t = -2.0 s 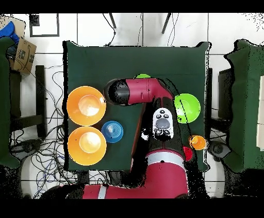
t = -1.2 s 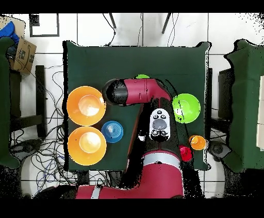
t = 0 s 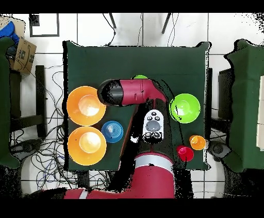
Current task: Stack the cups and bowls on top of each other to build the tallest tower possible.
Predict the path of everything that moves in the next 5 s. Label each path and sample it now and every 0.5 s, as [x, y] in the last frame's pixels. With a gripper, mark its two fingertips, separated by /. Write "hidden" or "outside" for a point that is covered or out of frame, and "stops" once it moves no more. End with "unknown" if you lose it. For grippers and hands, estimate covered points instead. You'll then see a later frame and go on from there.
gripper: [130, 87]/[130, 87] [129, 88]/[129, 88] [129, 87]/[129, 87] [129, 90]/[129, 90] [128, 91]/[128, 91] [127, 92]/[134, 92] [127, 95]/[135, 94] [128, 94]/[136, 93] [127, 89]/[135, 88] [125, 82]/[134, 81] [115, 83]/[124, 84]

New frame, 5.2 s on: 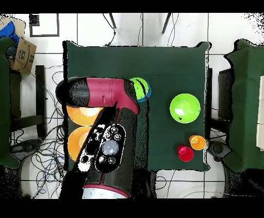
gripper: [108, 83]/[117, 85] [100, 86]/[108, 90] [104, 86]/[111, 91] [103, 81]/[110, 85] [100, 85]/[107, 89] [105, 91]/[112, 93] [114, 103]/[123, 104] [116, 111]/[125, 112] [110, 110]/[119, 111] [109, 111]/[118, 111] [107, 116]/[115, 115]

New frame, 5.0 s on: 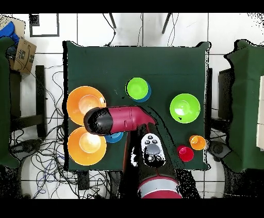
gripper: [107, 116]/[115, 115] [103, 118]/[111, 117] [97, 119]/[105, 119] [98, 114]/[106, 114] [100, 105]/[108, 105] [103, 101]/[111, 102] [106, 105]/[114, 106] [108, 111]/[116, 112] [107, 116]/[115, 118] [103, 120]/[111, 122] [100, 119]/[107, 121]

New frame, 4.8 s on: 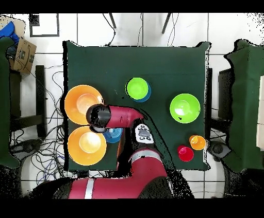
large orange bowl: [84, 104] [82, 101] [80, 98] stops
gripper: [101, 120]/[108, 122] [99, 116]/[107, 118] [99, 110]/[107, 111] [101, 102]/[109, 104] [107, 94]/[115, 96] [109, 93]/[117, 95] [101, 95]/[108, 98] [94, 96]/[102, 99] [92, 100]/[100, 103] [93, 98]/[100, 101] [92, 96]/[100, 98]

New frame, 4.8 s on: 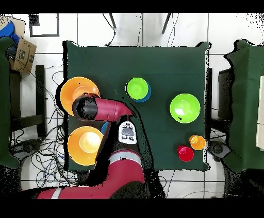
large orange bowl: [80, 97] [79, 96] [80, 97] [86, 100] [92, 104] [91, 103] [87, 105] [81, 103] [76, 102] [79, 100] [84, 93]
gripper: [93, 96]/[101, 99] [91, 95]/[99, 98] [93, 100]/[101, 102] [102, 107]/[109, 109] [106, 106]/[113, 108] [105, 105]/[112, 107] [101, 100]/[108, 102] [95, 98]/[101, 100] [94, 99]/[95, 99] [95, 99]/[96, 99] [101, 92]/[101, 92]

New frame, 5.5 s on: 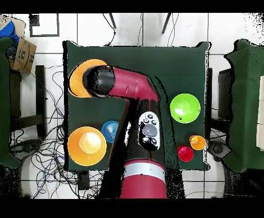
large orange bowl: [89, 79] [97, 64] [117, 54] [136, 50] [137, 48] [128, 53] [123, 62] [125, 71] [126, 76] [125, 78] [123, 77]
gripper: [108, 81]/[108, 81] [121, 66]/[121, 66] [144, 58]/[144, 58] [164, 51]/[164, 51] [165, 46]/[165, 46] [153, 49]/[153, 49] [149, 58]/[149, 58] [148, 66]/[148, 66] [147, 70]/[147, 70] [145, 72]/[145, 72] [143, 70]/[143, 70]

